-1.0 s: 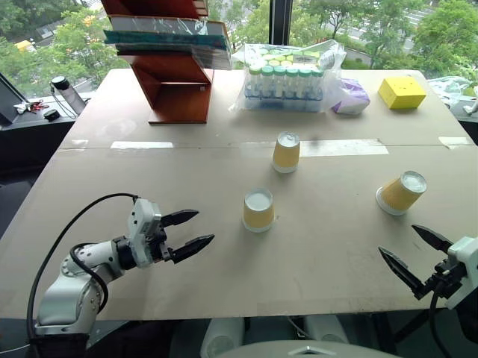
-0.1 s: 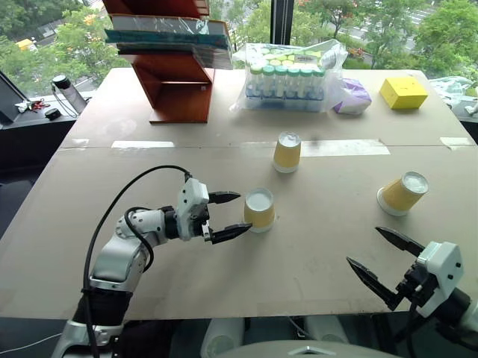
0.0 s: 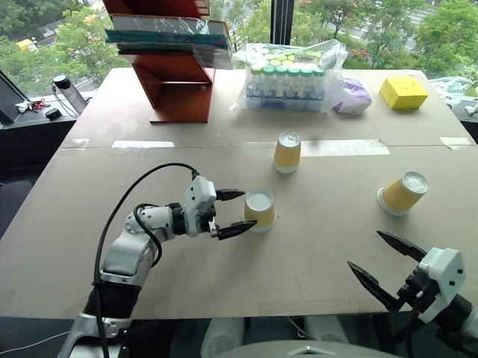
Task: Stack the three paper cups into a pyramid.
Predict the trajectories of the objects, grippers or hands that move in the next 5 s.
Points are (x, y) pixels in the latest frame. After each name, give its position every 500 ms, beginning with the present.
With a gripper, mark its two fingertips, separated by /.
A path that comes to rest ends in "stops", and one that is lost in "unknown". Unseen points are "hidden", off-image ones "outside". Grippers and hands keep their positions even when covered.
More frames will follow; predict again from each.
yellow paper cup: (258, 210) (253, 219) (266, 224) (286, 216) (285, 216) (283, 217) stops
yellow paper cup: (402, 193) (402, 193) (402, 193) (402, 193) (402, 193) (402, 193) (404, 192) (403, 192) (366, 206) (328, 221) (317, 222)
left gripper: (246, 192)/(258, 222) (251, 205)/(259, 228) (267, 212)/(275, 233) (290, 204)/(297, 225) (282, 198)/(294, 228) (243, 204)/(247, 239) (237, 193)/(239, 232) (238, 182)/(241, 220) (235, 188)/(239, 225) (232, 193)/(237, 229) (230, 195)/(235, 231)
right gripper: (376, 230)/(347, 261) (379, 237)/(347, 266) (378, 236)/(346, 263) (382, 232)/(347, 259) (403, 217)/(362, 239) (436, 186)/(394, 194) (431, 185)/(396, 187) (421, 185)/(396, 188) (380, 197)/(359, 206) (339, 209)/(323, 223) (328, 209)/(311, 228)

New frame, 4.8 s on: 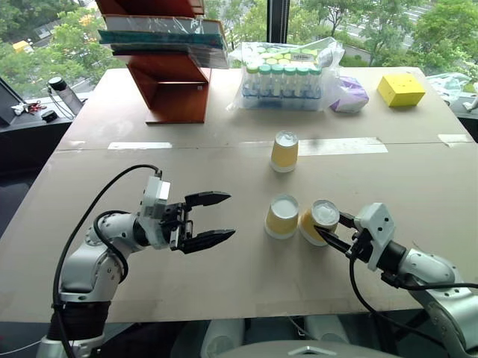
yellow paper cup: (286, 152) (286, 152) (286, 152) (286, 152) (291, 149) (296, 142) (300, 159) (305, 176) (308, 189) (308, 191) (308, 193)
left gripper: (231, 195)/(235, 231) (230, 195)/(235, 230) (239, 162)/(253, 184) (272, 142)/(288, 159) (284, 140)/(295, 153) (292, 135)/(299, 145) (298, 149)/(302, 163) (303, 163)/(306, 180) (307, 175)/(308, 195) (306, 173)/(306, 200) (305, 171)/(304, 205)
right gripper: (329, 211)/(314, 226) (326, 206)/(306, 230) (350, 201)/(325, 232) (385, 194)/(353, 228) (400, 203)/(363, 236) (410, 210)/(370, 242) (415, 213)/(380, 249) (419, 216)/(391, 257) (422, 218)/(399, 263) (425, 215)/(405, 263) (429, 213)/(410, 263)

